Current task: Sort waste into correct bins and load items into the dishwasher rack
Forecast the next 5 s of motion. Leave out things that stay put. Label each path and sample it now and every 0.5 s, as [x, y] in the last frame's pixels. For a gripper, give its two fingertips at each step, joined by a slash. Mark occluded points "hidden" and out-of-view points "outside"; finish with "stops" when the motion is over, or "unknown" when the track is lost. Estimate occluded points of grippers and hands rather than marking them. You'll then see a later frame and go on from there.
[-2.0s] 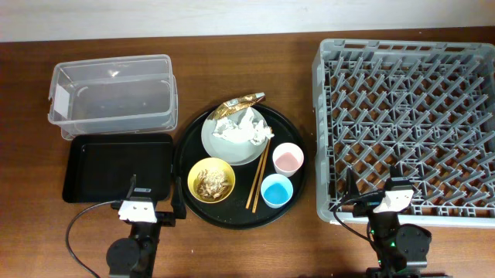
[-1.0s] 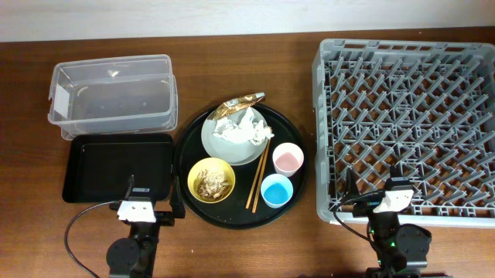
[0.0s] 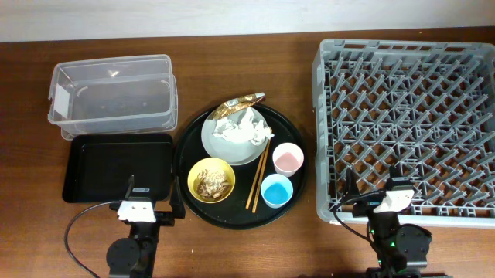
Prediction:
gold wrapper: [237, 105] [237, 105] [237, 105] [237, 105] [237, 105] [238, 106] [241, 108] [244, 110] [177, 69] [128, 95] [122, 103]
robot's left gripper: [134, 176]/[176, 177] [140, 183]/[181, 185] [147, 165]/[187, 169] [151, 143]/[191, 146] [189, 82]/[225, 96] [212, 111]/[235, 120] [218, 113]/[229, 118] [223, 116]/[223, 116] [158, 85]/[158, 85] [110, 94]/[125, 93] [194, 111]/[213, 117]
robot's right gripper: [349, 169]/[389, 167] [349, 176]/[387, 175] [351, 179]/[391, 177] [347, 179]/[386, 182] stops

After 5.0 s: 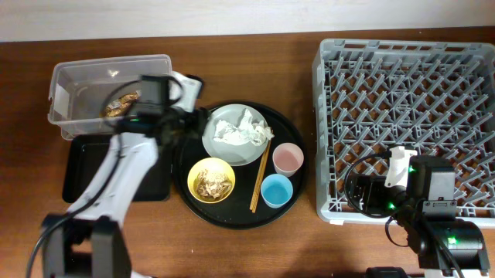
large crumpled white napkin: [235, 128] [237, 127] [207, 88] [145, 76] hidden [152, 100] [152, 100] [152, 100] hidden [152, 100] [152, 100]
small crumpled white napkin: [261, 134] [259, 134] [257, 134] [256, 134] [256, 134] hidden hidden hidden hidden [150, 91] [136, 113]
robot's left gripper: [194, 111]/[213, 117] [228, 139]/[231, 141] [205, 106]/[205, 106] [122, 89]/[141, 89] [162, 87]/[185, 91] [248, 123]/[266, 135] [252, 134]/[256, 136] [245, 126]/[245, 126] [152, 94]/[153, 94] [129, 98]/[166, 100] [176, 149]/[214, 148]

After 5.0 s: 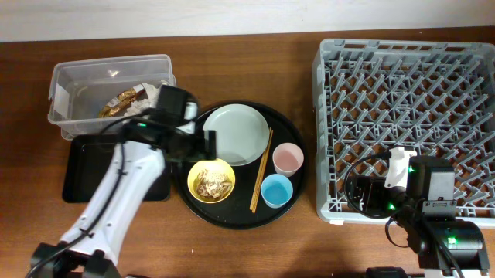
yellow bowl: [211, 180] [211, 180] [211, 180] [208, 178] [203, 175] [153, 156] [146, 147] [138, 142] [133, 137] [158, 142] [190, 150]
food scraps (rice and shells): [212, 184] [212, 184] [212, 184] [209, 182] [204, 179] [152, 160] [142, 155] [134, 160] [126, 168] stops
robot's left gripper: [176, 149]/[214, 148] [219, 161]/[252, 165] [233, 181]/[246, 182] [233, 182]/[233, 182] [226, 177]/[226, 177] [164, 147]/[164, 147] [150, 136]/[150, 136] [135, 133]/[135, 133] [127, 130]/[127, 130] [135, 129]/[135, 129] [207, 151]/[207, 151]

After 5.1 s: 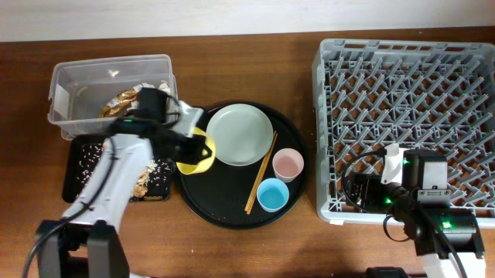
yellow bowl: [194, 151] [200, 163] [202, 173] [202, 172] [202, 170] stops
blue cup: [272, 195] [272, 195] [272, 195] [270, 196] [261, 185] [256, 147] [273, 133] [290, 146] [293, 150] [303, 150] [372, 135]
robot's left gripper: [211, 154]/[211, 154] [219, 171]/[219, 172] [214, 157]/[232, 162] [254, 177]/[271, 187] [251, 197]/[251, 197] [237, 131]/[237, 131] [275, 142]/[275, 142] [286, 151]/[286, 151] [286, 150]/[287, 150] [228, 148]/[242, 146] [187, 138]/[204, 135]
robot's right gripper: [345, 182]/[384, 185] [345, 182]/[384, 185] [345, 182]/[383, 186] [345, 182]/[384, 186] [345, 183]/[383, 186] [338, 162]/[374, 165] [300, 163]/[313, 148] [301, 163]/[303, 148] [302, 162]/[303, 150] [304, 158]/[313, 152] [368, 134]/[391, 134]

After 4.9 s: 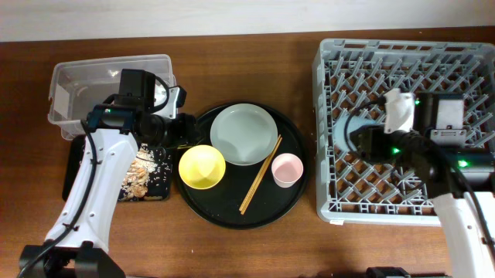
blue cup: [355, 134] [457, 144] [468, 167] [473, 178] hidden hidden hidden [477, 177] stops
pink cup: [287, 170] [287, 170] [287, 170] [287, 170] [287, 170] [283, 159] [276, 142] [270, 124] [267, 117] stops
robot's left gripper: [187, 138]/[204, 135] [187, 138]/[204, 135] [187, 138]/[204, 135] [187, 138]/[207, 135] [253, 146]/[275, 154] [270, 166]/[270, 166] [248, 118]/[248, 118] [259, 118]/[259, 118] [256, 117]/[256, 117] [259, 118]/[259, 118] [260, 120]/[260, 120]
robot's right gripper: [356, 137]/[377, 136] [475, 147]/outside [479, 156]/outside [446, 129]/[466, 155] [362, 135]/[398, 145] [361, 136]/[400, 146] [342, 130]/[376, 136] [292, 141]/[301, 123] [277, 144]/[287, 121] [276, 133]/[291, 112] [266, 137]/[273, 118]

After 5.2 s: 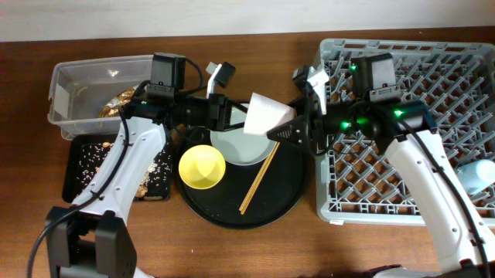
yellow bowl: [202, 167] [202, 167] [202, 167] [202, 167] [202, 167] [202, 167] [201, 172] [200, 178] stops
pink cup: [268, 116] [277, 108] [387, 93] [469, 150] [448, 154] stops
grey plate: [244, 134] [244, 134] [244, 134] [244, 134] [244, 134] [244, 134] [241, 139] [248, 133] [321, 79] [456, 52] [444, 94]
wooden chopstick: [260, 173] [260, 173] [260, 173] [260, 173] [260, 173] [260, 173] [259, 174] [262, 175] [272, 179] stops
wooden chopstick: [261, 176] [261, 176] [261, 176] [261, 176] [261, 176] [261, 176] [262, 177] [265, 179] [275, 182] stops
robot's left gripper: [260, 119]/[260, 119] [261, 119]/[262, 119] [186, 144]/[198, 140] [176, 145]/[189, 142] [175, 145]/[189, 142] [167, 149]/[184, 146] stops
robot's right gripper: [270, 134]/[274, 117] [278, 127]/[282, 113] [381, 109]/[403, 111] [458, 145]/[478, 159] [430, 132]/[453, 153] [283, 123]/[310, 118] [263, 142]/[279, 140] [274, 142]/[274, 142] [365, 70]/[365, 70] outside [466, 78]/[485, 78]

